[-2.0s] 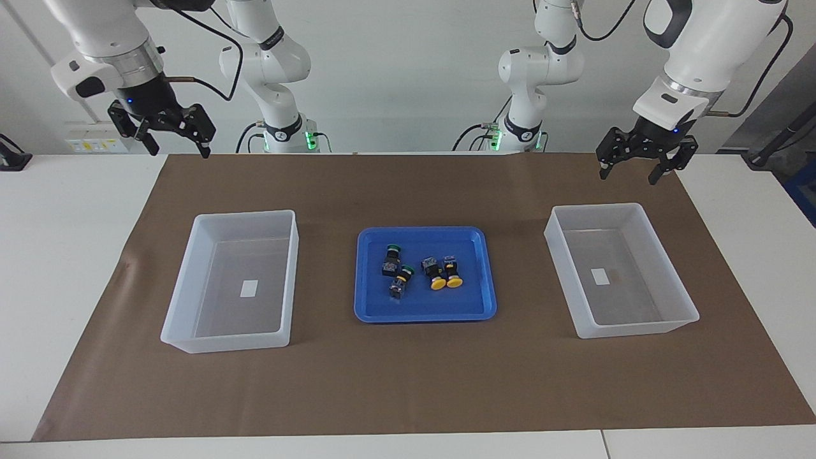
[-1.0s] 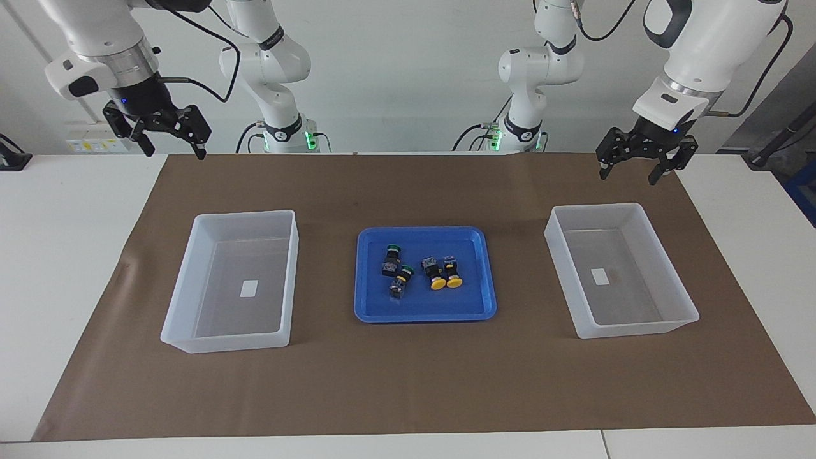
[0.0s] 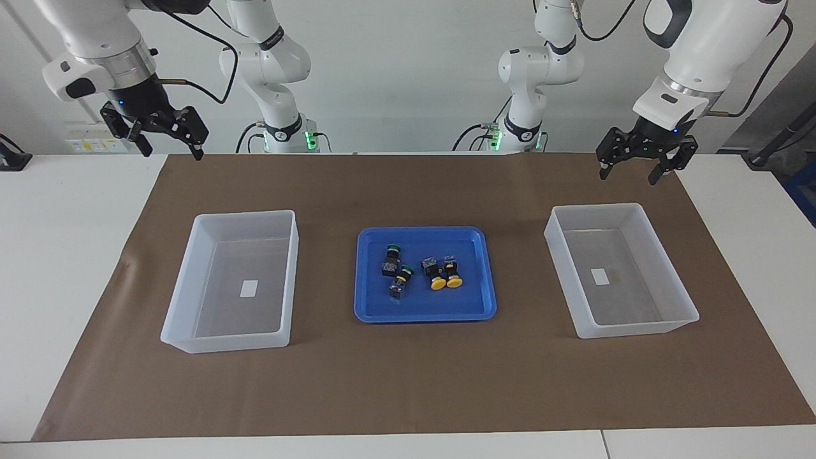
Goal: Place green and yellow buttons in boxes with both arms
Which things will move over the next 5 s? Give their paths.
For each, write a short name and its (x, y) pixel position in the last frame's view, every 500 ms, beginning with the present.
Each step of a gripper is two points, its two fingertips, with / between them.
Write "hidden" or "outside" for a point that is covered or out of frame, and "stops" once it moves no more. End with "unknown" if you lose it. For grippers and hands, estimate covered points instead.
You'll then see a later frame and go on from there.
green push button: (400, 282) (400, 282) (400, 282) (400, 282) (400, 282) (400, 282) (397, 282) (360, 277) (266, 277) (227, 290) (228, 294)
yellow push button: (451, 272) (451, 272) (451, 272) (451, 272) (451, 272) (451, 272) (451, 272) (451, 272) (451, 272) (456, 273) (491, 275)
robot's left gripper: (606, 176)/(651, 181) (587, 162)/(632, 168) (590, 168)/(636, 173) (579, 198)/(625, 204) (518, 240)/(559, 245) (487, 259)/(524, 264) (468, 268)/(503, 272) (452, 267)/(487, 272) (439, 266)/(466, 269) (448, 269)/(460, 270) (479, 270)/(491, 270)
robot's right gripper: (150, 153)/(198, 157) (149, 155)/(197, 158) (236, 218)/(279, 226) (326, 259)/(363, 269) (369, 279)/(405, 284) (380, 280)/(415, 282) (390, 282)/(404, 283) (359, 276)/(373, 277) (256, 271)/(271, 272) (219, 289)/(233, 289) (223, 294)/(236, 293)

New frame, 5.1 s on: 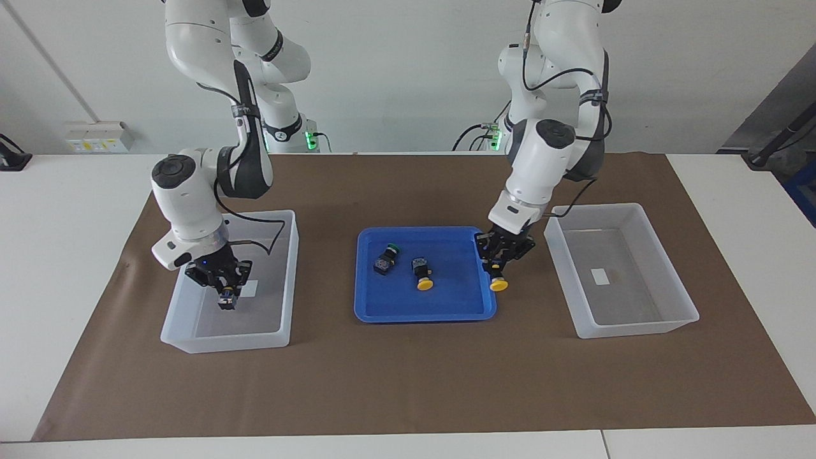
green push button: (386, 260) (386, 260) (386, 260) (386, 260) (386, 260) (386, 260) (381, 261) (308, 257) (239, 255) (244, 259) (250, 265)
yellow push button: (496, 275) (583, 280) (621, 286) (622, 294) (616, 305) (611, 312) stops
robot's left gripper: (487, 270)/(499, 270) (572, 273)/(585, 273) (614, 278)/(627, 277) (613, 289)/(625, 289) (605, 301)/(617, 302) (606, 305)/(626, 306) (610, 290)/(633, 291) (540, 274)/(565, 276) (448, 265)/(474, 269) (401, 264)/(434, 268) (405, 266)/(422, 266)
robot's right gripper: (223, 294)/(237, 293) (210, 290)/(250, 288) (273, 266)/(312, 271) (348, 254)/(382, 264) (376, 258)/(407, 268) (375, 259)/(404, 269) (380, 263)/(395, 269) (299, 259)/(316, 262) (233, 257)/(251, 256) (237, 262)/(254, 261) (232, 266)/(263, 263)

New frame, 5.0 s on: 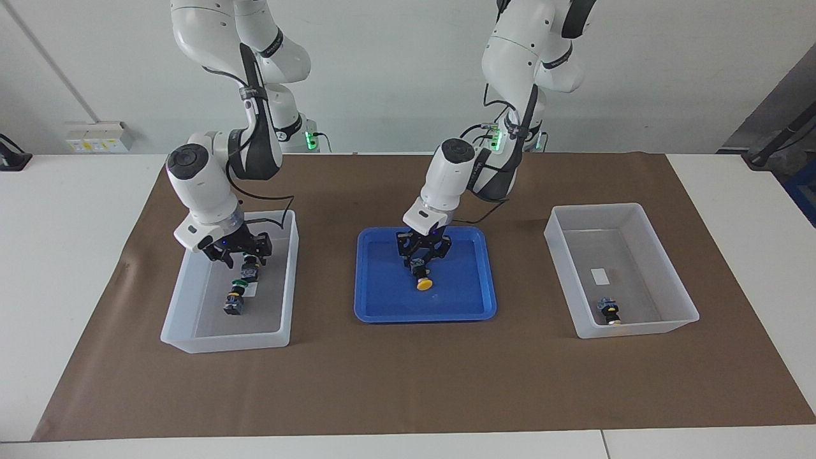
yellow push button: (422, 274) (458, 275) (533, 278) (599, 286) (638, 297) (634, 310) (626, 311) stops
robot's left gripper: (405, 266)/(422, 266) (428, 270)/(442, 270) (530, 268)/(546, 268) (610, 274)/(626, 274) (617, 287)/(632, 287) (618, 305)/(634, 304) (613, 305)/(649, 304) (614, 278)/(653, 280) (592, 232)/(633, 234) (594, 195)/(639, 198) (608, 182)/(655, 184)
robot's right gripper: (233, 266)/(262, 263) (204, 260)/(246, 259) (183, 212)/(226, 215) (159, 161)/(206, 165) (158, 148)/(205, 153) stops

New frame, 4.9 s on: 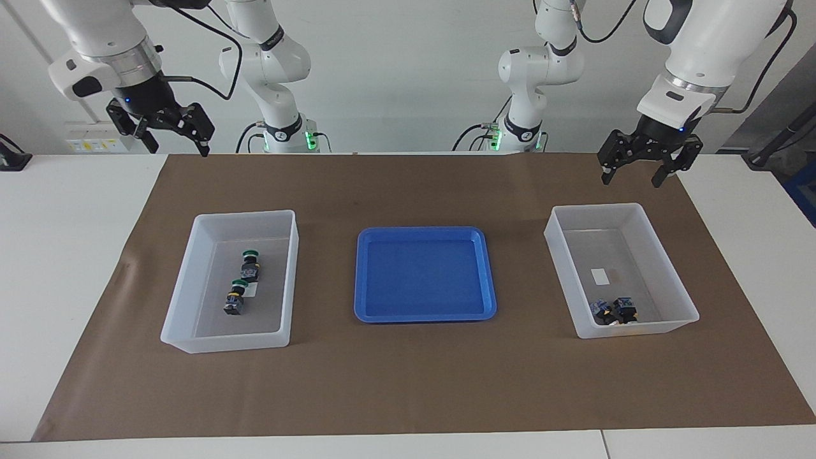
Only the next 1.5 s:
robot's left gripper: (608, 181)/(655, 183) (607, 179)/(653, 181) (613, 177)/(660, 179) (624, 162)/(671, 163)

